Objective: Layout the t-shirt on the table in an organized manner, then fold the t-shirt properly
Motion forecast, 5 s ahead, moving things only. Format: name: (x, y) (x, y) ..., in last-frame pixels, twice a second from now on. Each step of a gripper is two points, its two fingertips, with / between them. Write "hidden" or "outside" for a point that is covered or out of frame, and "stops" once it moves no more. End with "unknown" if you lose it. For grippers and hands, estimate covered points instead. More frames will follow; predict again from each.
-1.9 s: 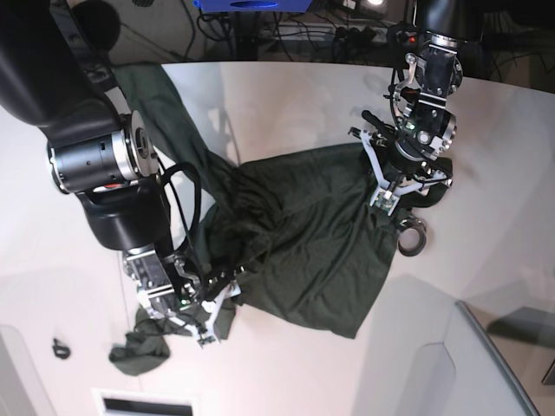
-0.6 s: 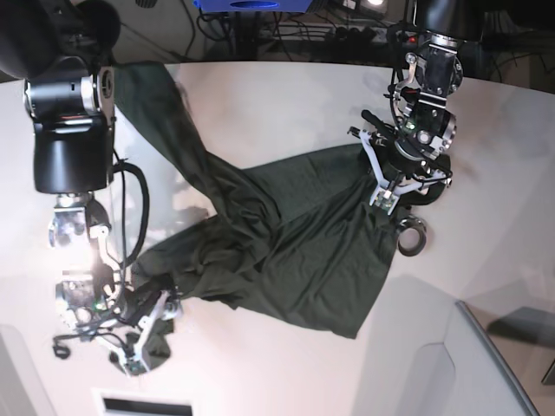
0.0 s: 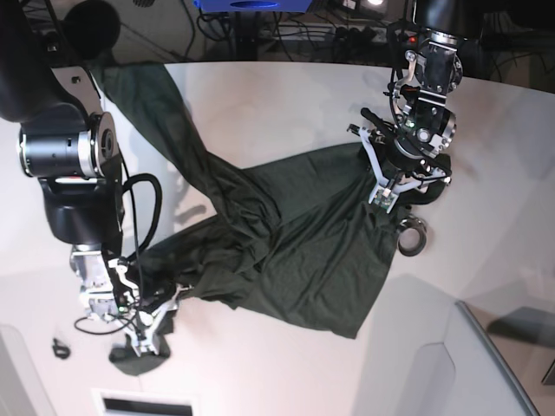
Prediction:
dark green long-sleeved t-shirt: (267, 232) (267, 232) (267, 232) (267, 232) (267, 232) (267, 232) (262, 230) (255, 223) (253, 220) (251, 218) (242, 216)
robot's left gripper: (394, 176)/(371, 163) (394, 176)/(371, 163) (394, 176)/(371, 163) (396, 174)/(373, 161) (396, 174)/(373, 161) (396, 174)/(373, 161) (390, 174)/(367, 161) (393, 174)/(370, 161) (390, 189)/(365, 174) (393, 161)/(369, 147) (395, 154)/(372, 139)
robot's right gripper: (171, 301)/(145, 305) (71, 297)/(68, 297) (180, 305)/(147, 312) (244, 278)/(192, 291) (252, 251)/(203, 259) (231, 262)/(225, 263) (155, 271)/(151, 272) (85, 194)/(66, 188) (145, 237)/(95, 247) (164, 253)/(117, 253) (84, 228)/(82, 228)

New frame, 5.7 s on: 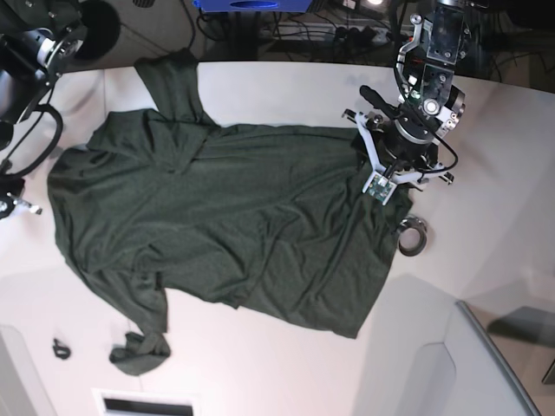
dark green long-sleeved t-shirt: (229, 213) (223, 217) (218, 221) (219, 223) (220, 224) (220, 222) (219, 219) (214, 209) (211, 205) stops
robot's left gripper: (392, 181)/(367, 165) (353, 218)/(329, 206) (346, 253)/(322, 245) (349, 288)/(324, 284) (397, 211)/(370, 205) (486, 178)/(460, 177) (485, 171)/(459, 169) (479, 171)/(453, 170) (479, 156)/(453, 156) (487, 144)/(463, 143) (417, 105)/(394, 99)
robot's right gripper: (24, 204)/(20, 202) (122, 223)/(112, 224) (61, 234)/(51, 231) (22, 281)/(12, 277) (69, 173)/(34, 167) (121, 164)/(87, 159) (105, 125)/(102, 125) (106, 100)/(83, 99) (68, 153)/(37, 138) (82, 146)/(50, 137) (86, 142)/(85, 142)

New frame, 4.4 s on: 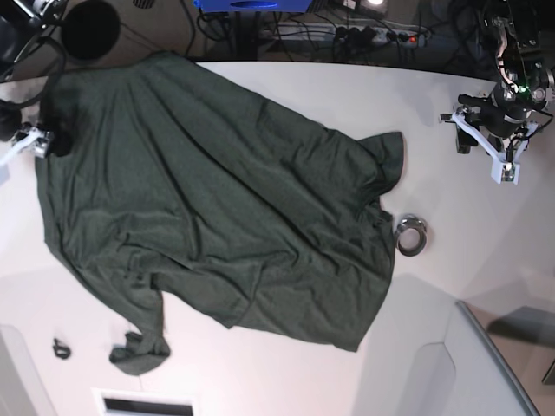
dark green long-sleeved t-shirt: (209, 202) (209, 202) (209, 202) (209, 202) (211, 200) (212, 211) (178, 307) (157, 346) (179, 296) (180, 280) (176, 257)
robot's left gripper: (486, 147)/(461, 146) (433, 100)/(411, 93) (427, 137)/(396, 133) (412, 149)/(386, 153) (370, 142)/(369, 143) (405, 164)/(404, 164) (348, 254)/(347, 254) (358, 337)/(357, 337) (359, 247)/(358, 247) (363, 197)/(362, 196) (370, 182)/(368, 181)
robot's right gripper: (73, 149)/(43, 137) (84, 144)/(78, 142) (86, 142)/(85, 142) (87, 142)/(86, 142) (87, 142)/(86, 142) (45, 130)/(44, 130) (31, 298)/(30, 297) outside (15, 255)/(14, 255) (4, 236)/(3, 235) outside

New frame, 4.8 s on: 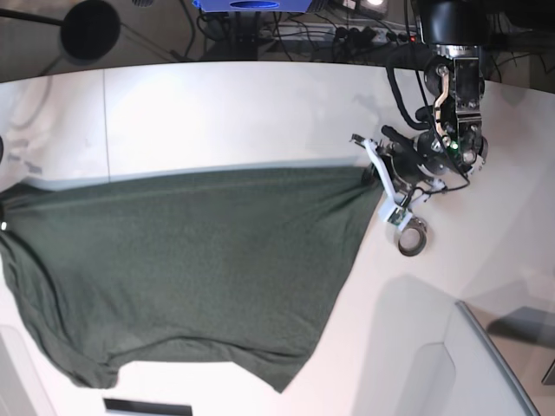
dark green long-sleeved t-shirt: (178, 265) (173, 244) (173, 228) (173, 217) (171, 210) (172, 206) (173, 203) (173, 203) (184, 206) stops
robot's left gripper: (369, 180)/(368, 180) (374, 187)/(373, 186) (376, 126)/(375, 126) (373, 102)/(372, 102) (361, 84)/(360, 84) (414, 98)/(394, 86) (412, 196)/(392, 185) (288, 213)/(288, 213) (323, 220)/(323, 219) (291, 253)/(290, 253) (198, 186)/(198, 186)
robot's right gripper: (0, 224)/outside outside (8, 178)/(7, 177) outside outside outside outside outside (45, 240)/(42, 239) outside (41, 125)/(15, 113)

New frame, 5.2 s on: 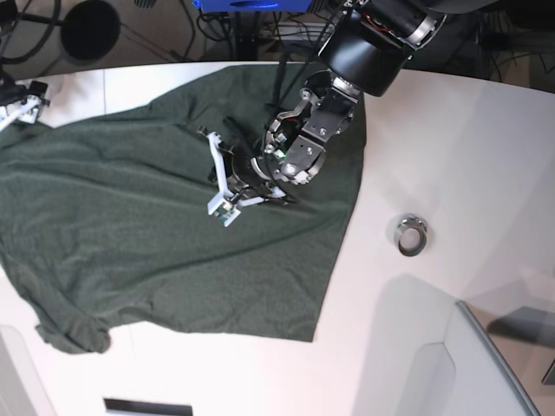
robot's left gripper: (215, 177)/(215, 176) (215, 208)/(215, 208) (151, 194)/(151, 194) (182, 200)/(182, 199) (180, 198)/(180, 198) (179, 196)/(178, 196) (178, 195)/(178, 195) (180, 195)/(180, 195) (182, 195)/(182, 195) (201, 192)/(201, 192) (244, 127)/(244, 126)
robot's right gripper: (44, 120)/(15, 112) (43, 124)/(13, 120) (40, 139)/(9, 136) (57, 132)/(26, 128) (58, 132)/(27, 128) (41, 134)/(38, 133) outside (43, 206)/(40, 207) (76, 246)/(45, 255) (26, 168)/(3, 163) (39, 185)/(22, 175)

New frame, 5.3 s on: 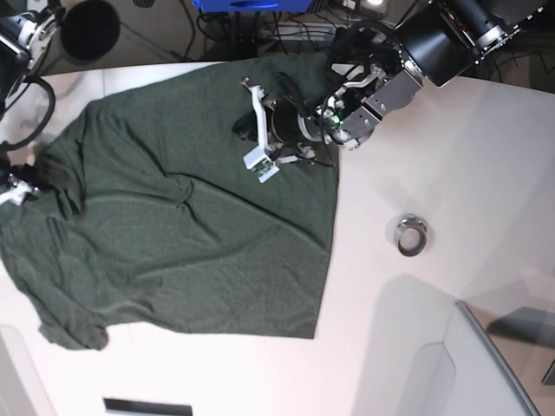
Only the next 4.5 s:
dark green long-sleeved t-shirt: (179, 204) (187, 224) (189, 222) (188, 221) stops
robot's left gripper: (251, 128)/(251, 128) (312, 170)/(312, 170) (300, 157)/(299, 157) (283, 158)/(283, 158) (293, 148)/(293, 148) stops
robot's right gripper: (39, 199)/(22, 188) (51, 214)/(32, 208) (52, 231)/(31, 226) (53, 190)/(31, 181) (47, 184)/(43, 182) (23, 179)/(22, 179) outside (43, 173)/(24, 162) (31, 154)/(30, 153) outside

